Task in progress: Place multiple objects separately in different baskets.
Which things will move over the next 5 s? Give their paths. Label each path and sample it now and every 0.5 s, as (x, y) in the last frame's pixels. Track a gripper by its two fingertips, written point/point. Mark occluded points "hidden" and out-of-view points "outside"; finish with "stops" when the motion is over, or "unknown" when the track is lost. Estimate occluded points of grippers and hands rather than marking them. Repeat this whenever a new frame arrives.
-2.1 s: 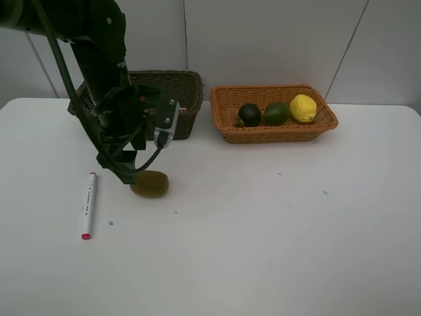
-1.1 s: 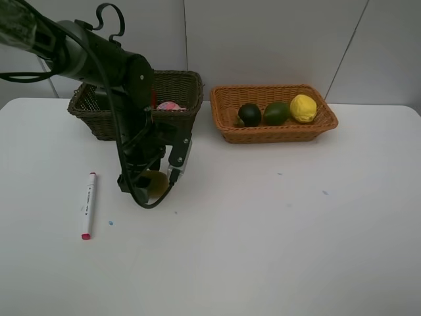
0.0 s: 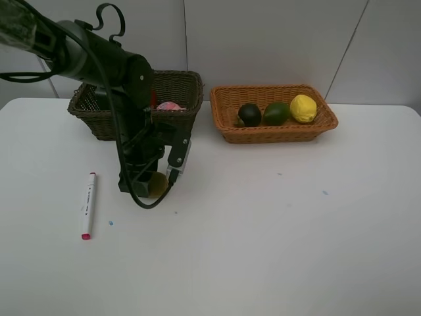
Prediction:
brown kiwi: (149, 185) (150, 169) (178, 110) (222, 55) (248, 54) (249, 80) (246, 88) (243, 93) (232, 109) stops
black robot gripper: (143, 197)/(153, 175) (144, 183)/(154, 160) (172, 125)/(180, 102) (220, 71)/(221, 48) (247, 69)/(245, 47) (249, 93)/(245, 73) (248, 102)/(243, 82) (252, 101)/(241, 81) (257, 101)/(236, 80) (248, 106)/(225, 84) (223, 102)/(189, 88)

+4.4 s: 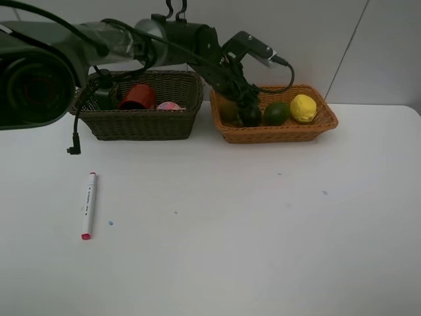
black robot gripper: (253, 107)/(232, 83) (228, 102)/(197, 88) (203, 98)/(161, 92) (156, 137)/(102, 135) (117, 183)/(63, 188) (107, 179)/(57, 188) (98, 183)/(47, 191) (100, 192)/(51, 200) (108, 195)/(60, 204) (111, 201)/(65, 211) (111, 201)/(65, 211)

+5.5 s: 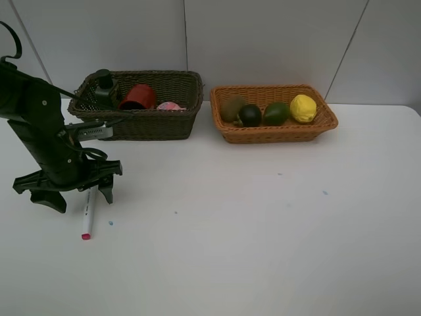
white marker with red ends: (89, 205) (89, 205) (89, 205) (90, 206) (89, 206) (87, 186) (75, 121) (102, 48) (146, 47) (167, 82) (165, 90)
black robot gripper: (110, 203)/(64, 213) (112, 208)/(67, 216) (110, 207)/(71, 215) (96, 213)/(84, 215) (95, 213)/(84, 216) (93, 194)/(81, 197) (83, 130)/(68, 134) (109, 63)/(96, 63) (148, 59)/(138, 58) (168, 92)/(160, 87) (167, 98)/(159, 94)

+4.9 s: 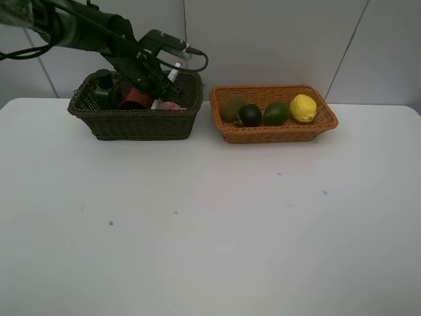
white marker with red ends: (165, 90) (162, 97) (158, 106) stops
black robot gripper: (167, 98)/(159, 94) (171, 99)/(157, 92) (177, 97)/(154, 85) (176, 90)/(151, 79) (128, 42)/(109, 28) outside outside outside outside outside outside

